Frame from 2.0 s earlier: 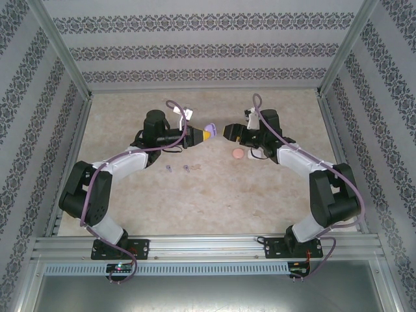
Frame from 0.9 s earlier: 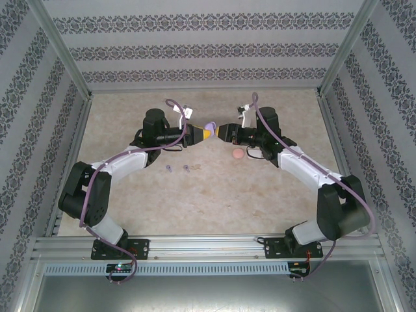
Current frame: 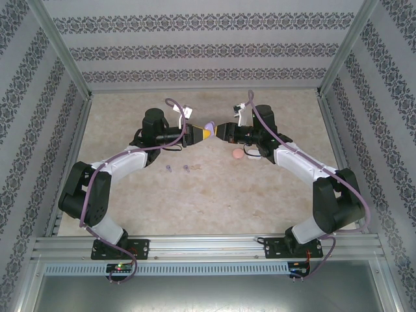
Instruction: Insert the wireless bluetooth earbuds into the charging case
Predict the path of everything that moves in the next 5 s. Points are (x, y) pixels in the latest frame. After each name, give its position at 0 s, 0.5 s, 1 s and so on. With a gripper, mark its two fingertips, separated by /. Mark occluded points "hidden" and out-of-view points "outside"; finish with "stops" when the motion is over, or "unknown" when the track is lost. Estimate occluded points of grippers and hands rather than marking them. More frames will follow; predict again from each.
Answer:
purple charging case: (209, 129) (211, 127) (214, 125) (212, 131) (211, 139) (207, 139) (206, 139) (205, 137) (183, 121) (159, 104) (135, 95)
robot's left gripper: (209, 132)/(209, 133) (210, 130)/(210, 130) (204, 123)/(209, 127) (199, 119)/(207, 128) (200, 136)/(205, 143) (202, 141)/(206, 146) (204, 141)/(206, 144) (205, 142)/(205, 143) (183, 125)/(185, 127) (161, 108)/(164, 109) (135, 97)/(138, 97)
robot's right gripper: (213, 131)/(216, 132) (214, 129)/(214, 129) (219, 128)/(219, 128) (220, 128)/(220, 128) (218, 139)/(219, 139) (211, 138)/(212, 138) (210, 137)/(210, 137) (209, 136)/(216, 131) (213, 139)/(226, 135) (189, 164)/(201, 160) (172, 163)/(182, 160)

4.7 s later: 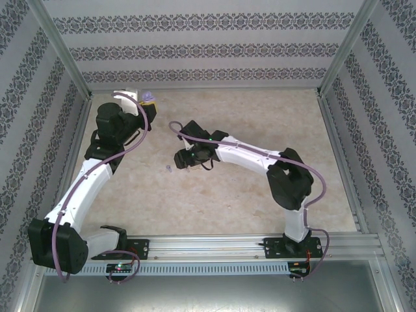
purple charging case: (148, 98) (127, 93) (116, 92) (113, 93) (112, 93) (111, 94) (113, 94) (117, 93) (136, 99) (173, 116) (195, 126)
robot's left gripper: (150, 102)/(154, 103) (128, 95)/(131, 94) (117, 96)/(121, 95) (117, 96)/(120, 95) (117, 97)/(120, 96) (116, 97)/(119, 97) (117, 97)/(121, 97) (121, 98)/(124, 97) (131, 95)/(134, 95) (178, 126)/(181, 128) (203, 127)/(206, 130)
robot's right gripper: (180, 163)/(191, 160) (169, 163)/(179, 160) (165, 166)/(174, 162) (166, 168)/(175, 164) (166, 168)/(173, 165) (166, 168)/(172, 166) (167, 167)/(172, 166) (172, 164)/(175, 163) (184, 133)/(188, 132) (210, 112)/(215, 112) (217, 110)/(222, 110)

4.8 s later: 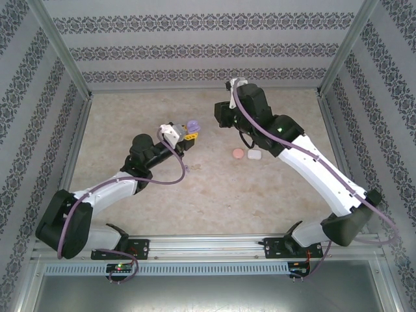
purple charging case: (192, 127) (198, 125) (204, 122) (208, 120) stops
robot's left gripper: (194, 130)/(197, 133) (209, 120)/(211, 123) (211, 119)/(213, 122) (213, 119)/(215, 123) (213, 120)/(215, 123) (213, 121)/(215, 124) (213, 120)/(215, 124) (213, 123)/(215, 126) stops
robot's right gripper: (218, 107)/(223, 107) (211, 116)/(215, 115) (208, 115)/(213, 113) (208, 114)/(212, 113) (210, 113)/(214, 112) (210, 114)/(213, 113) (209, 113)/(212, 113) (209, 116)/(212, 115) (207, 115)/(209, 114) stops

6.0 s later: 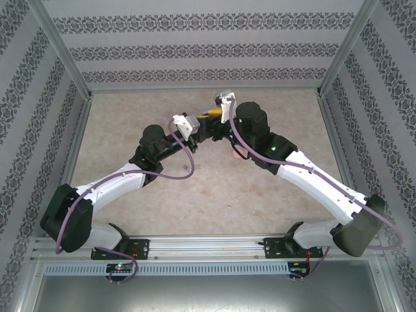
purple charging case: (207, 117) (197, 117) (187, 118) (157, 116) (148, 113) (146, 112) (145, 112) (145, 112) (145, 113) (148, 113) (153, 111)
purple earbud: hidden hidden (186, 120) (156, 118) (148, 116) (144, 116) (144, 116) (144, 116) (144, 116) (146, 116) (152, 114)
robot's left gripper: (211, 121)/(213, 124) (210, 119)/(213, 122) (189, 120)/(192, 123) (160, 117)/(164, 119) (152, 115)/(155, 117) (149, 115)/(153, 116) (148, 114)/(152, 116) (148, 115)/(152, 116) (149, 115)/(152, 117) (151, 115)/(154, 117) (156, 113)/(159, 115)
robot's right gripper: (198, 118)/(209, 113) (199, 112)/(216, 108) (216, 112)/(233, 114) (202, 150)/(216, 150) (186, 164)/(196, 161) (183, 166)/(192, 162) (184, 168)/(192, 165) (184, 169)/(190, 166) (184, 169)/(189, 167) (187, 165)/(190, 164) (197, 137)/(201, 137)

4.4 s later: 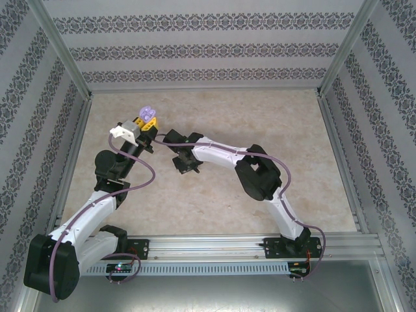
purple charging case: (147, 114) (150, 110) (167, 113) (183, 117) (200, 120) (200, 120) (200, 120) (201, 120) (201, 120) stops
purple earbud: (146, 117) (149, 113) (165, 116) (182, 119) (198, 122) (198, 122) (198, 122) (199, 122) hidden hidden (201, 125)
robot's left gripper: (150, 116)/(154, 118) (153, 112)/(157, 114) (169, 120)/(172, 122) (194, 126)/(196, 129) (203, 123)/(205, 126) stops
robot's right gripper: (186, 168)/(189, 166) (194, 144)/(198, 143) (205, 118)/(209, 118) (208, 110)/(212, 109) (205, 112)/(209, 112) (202, 114)/(206, 113) (202, 117)/(205, 116) (201, 119)/(204, 119) (200, 120)/(206, 119) (201, 116)/(214, 115) (214, 99)/(224, 99)

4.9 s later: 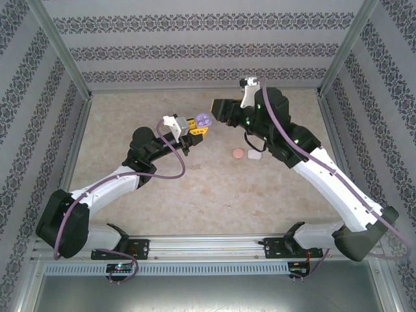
purple charging case: (203, 121) (204, 128) (209, 134) (213, 139) (214, 148) (213, 153) stops
robot's left gripper: (205, 124)/(207, 127) (207, 131)/(208, 134) (211, 134)/(212, 137) (218, 132)/(220, 133) (214, 153)/(216, 153) (210, 155)/(218, 154) (184, 137)/(202, 136) (148, 126)/(172, 133) (122, 143)/(146, 145) (129, 150)/(150, 153) (125, 145)/(147, 146)
robot's right gripper: (214, 103)/(226, 103) (203, 112)/(204, 112) (224, 130)/(224, 130) (250, 144)/(255, 145) (252, 143)/(258, 146) (253, 142)/(262, 146) (259, 135)/(280, 144) (281, 133)/(306, 141) (280, 144)/(303, 148) (272, 143)/(294, 144) (271, 142)/(293, 143)

